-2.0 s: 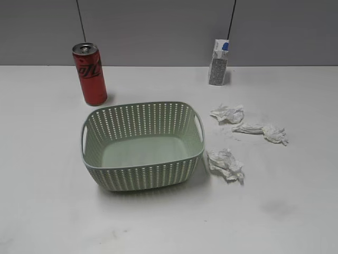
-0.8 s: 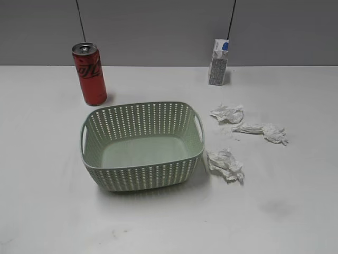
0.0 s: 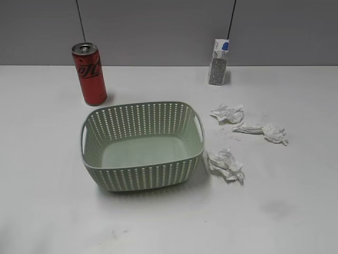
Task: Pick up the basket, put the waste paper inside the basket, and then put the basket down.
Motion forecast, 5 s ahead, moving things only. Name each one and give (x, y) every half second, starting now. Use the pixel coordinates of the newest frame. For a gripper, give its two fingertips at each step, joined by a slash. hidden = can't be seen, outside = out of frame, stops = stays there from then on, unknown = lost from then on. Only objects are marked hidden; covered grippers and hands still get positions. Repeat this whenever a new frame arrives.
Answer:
green perforated plastic basket: (143, 146) (143, 146) (143, 146) (139, 147) (126, 139) (116, 127) (115, 129) stops
long twisted white tissue: (261, 132) (261, 132) (261, 132) (261, 132) (261, 132) (261, 132) (261, 132) (262, 133) (262, 135) (249, 122) (217, 91)
robot's left gripper: outside (4, 112)/(35, 106) (77, 137)/(106, 135) (88, 154)/(99, 153) (81, 138)/(81, 138) (67, 124)/(67, 124) (66, 125)/(66, 125) stops
robot's right gripper: outside outside outside outside outside outside (282, 120)/(303, 117) (258, 129)/(276, 123) (253, 131)/(271, 124) (263, 138)/(267, 136) (259, 112)/(259, 112)

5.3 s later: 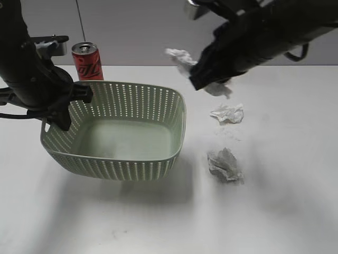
long twisted white tissue: (200, 73) (145, 123) (133, 135) (131, 138) (130, 140) (130, 140) (132, 137) (133, 138) (134, 140) (132, 141) (130, 142)
small crumpled white tissue: (228, 114) (228, 114) (228, 114) (228, 114) (230, 111) (240, 100) (205, 61) (170, 82) (154, 126) (152, 126) (151, 128)
robot's right gripper: (195, 77)/(195, 76) (124, 110)/(138, 96) (152, 69)/(178, 58) (211, 95)/(233, 85) (209, 116)/(228, 106) (224, 117)/(224, 117) (191, 26)/(191, 26) (109, 74)/(127, 59) (173, 78)/(203, 62) (221, 159)/(243, 142) (211, 171)/(228, 160)

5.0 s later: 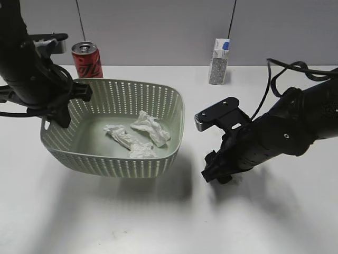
green perforated plastic basket: (115, 128) (115, 127) (122, 131) (123, 134) (126, 133) (144, 108) (145, 115) (145, 123) (145, 128) stops
long twisted white tissue: (130, 142) (131, 141) (137, 143) (137, 147) (137, 147) (152, 122) (149, 127) (146, 134) (144, 139) stops
small crumpled white tissue: (151, 128) (152, 127) (158, 129) (160, 132) (162, 131) (176, 107) (176, 115) (175, 123) (174, 129) stops
crumpled white tissue wad: (226, 165) (227, 107) (159, 62) (116, 99) (97, 144) (118, 120) (117, 125) (115, 130) (114, 134) stops
robot's left gripper: (66, 125)/(66, 125) (65, 125)/(65, 125) (77, 133)/(77, 133) (78, 132)/(78, 132) (75, 136)/(75, 136) (99, 113)/(99, 113) (102, 122)/(112, 121) (83, 124)/(112, 123) (13, 83)/(48, 84) outside outside
robot's right gripper: (210, 172)/(229, 159) (226, 128)/(227, 128) (154, 52)/(156, 51) (127, 67)/(161, 51) (293, 53)/(328, 48) outside outside stops

